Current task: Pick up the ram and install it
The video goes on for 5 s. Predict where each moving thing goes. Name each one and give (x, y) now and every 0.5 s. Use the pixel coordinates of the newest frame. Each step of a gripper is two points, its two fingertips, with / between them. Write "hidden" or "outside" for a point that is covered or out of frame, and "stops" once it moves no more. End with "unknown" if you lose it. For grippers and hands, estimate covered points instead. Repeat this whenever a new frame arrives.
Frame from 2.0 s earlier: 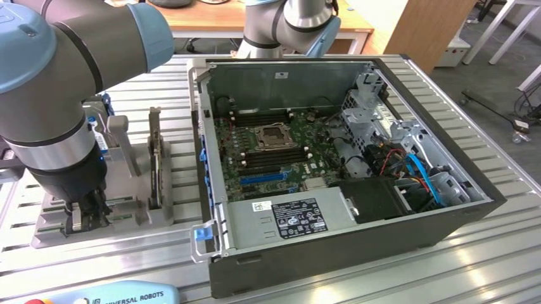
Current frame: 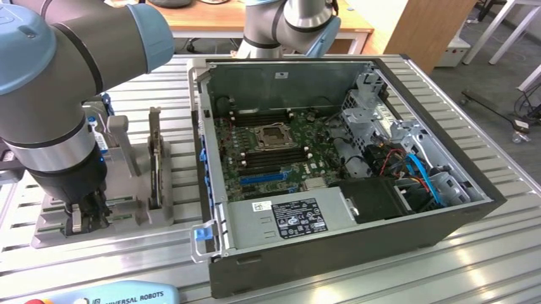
green RAM stick: (86, 224) (86, 224) (85, 224) (85, 224) (85, 224) (85, 223) (84, 222) (80, 219) (76, 214) (72, 209) (68, 205)
gripper: (102, 217)/(101, 226) (102, 217)/(101, 226) (101, 221)/(101, 222) (101, 221)/(101, 222) (101, 221)/(101, 222) (101, 220)/(101, 221) (99, 217)/(99, 218) (97, 213)/(96, 214) (93, 208)/(93, 209) (90, 203)/(90, 204) (88, 199)/(87, 200)

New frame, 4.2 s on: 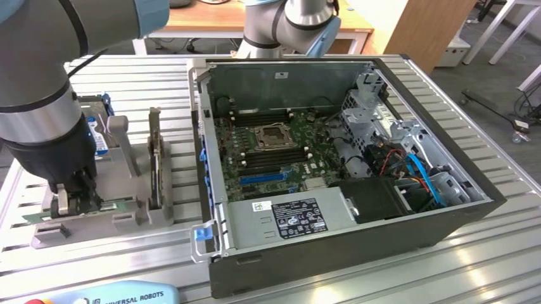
green RAM stick: (74, 212) (71, 208) (67, 204) (65, 200) (62, 197) (60, 193) (57, 190) (53, 185) (49, 180) (45, 175) (41, 169)
gripper: (92, 206)/(92, 207) (89, 201)/(89, 203) (87, 197)/(86, 198) (84, 193)/(84, 195) (82, 190)/(82, 191) (80, 187)/(80, 188) (78, 183)/(77, 184) (75, 179)/(75, 180) (72, 174)/(71, 175) (68, 168)/(68, 169) (64, 162)/(64, 163)

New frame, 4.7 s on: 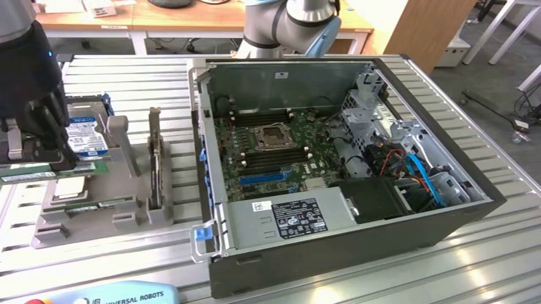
green RAM stick: (43, 173) (39, 167) (35, 161) (30, 155) (27, 150) (24, 145) (20, 139) (18, 136) (16, 133) stops
gripper: (67, 166)/(66, 167) (63, 160)/(63, 161) (59, 153)/(59, 155) (55, 148)/(55, 149) (52, 142)/(52, 143) (49, 137)/(48, 138) (46, 132)/(45, 134) (43, 128)/(43, 130) (41, 125)/(41, 126) stops

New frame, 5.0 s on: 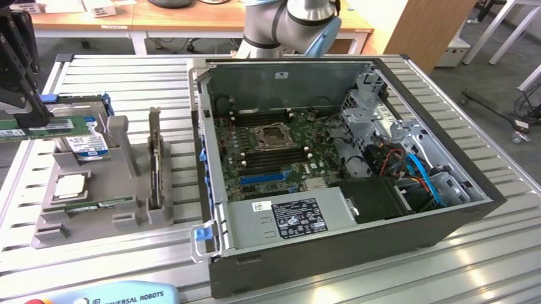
green RAM stick: (14, 130) (17, 129) (24, 129) (35, 128) (51, 127) (68, 126) (84, 125) (108, 123) (135, 122) (154, 121) (165, 119)
gripper: (39, 121)/(39, 123) (41, 121)/(40, 122) (49, 121)/(49, 122) (61, 120)/(61, 121) (75, 119)/(75, 120) (92, 118)/(92, 119) (108, 117)/(108, 118) (124, 116)/(124, 117) (165, 114)/(165, 115) (177, 113)/(177, 114) (188, 112)/(188, 113)

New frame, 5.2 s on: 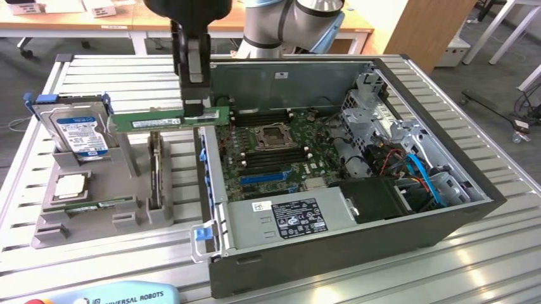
green RAM stick: (170, 119) (187, 118) (203, 117) (219, 116) (232, 115) (244, 114) (256, 113) (267, 112) (277, 112) (287, 111) (297, 110)
gripper: (193, 112)/(193, 113) (208, 111)/(209, 112) (227, 110)/(227, 111) (239, 109)/(240, 110) (252, 108)/(252, 109) (264, 107)/(264, 108) (274, 107)/(275, 108) (286, 106)/(286, 107) (297, 105)/(298, 106) (308, 105)/(308, 105) (318, 104)/(318, 105)

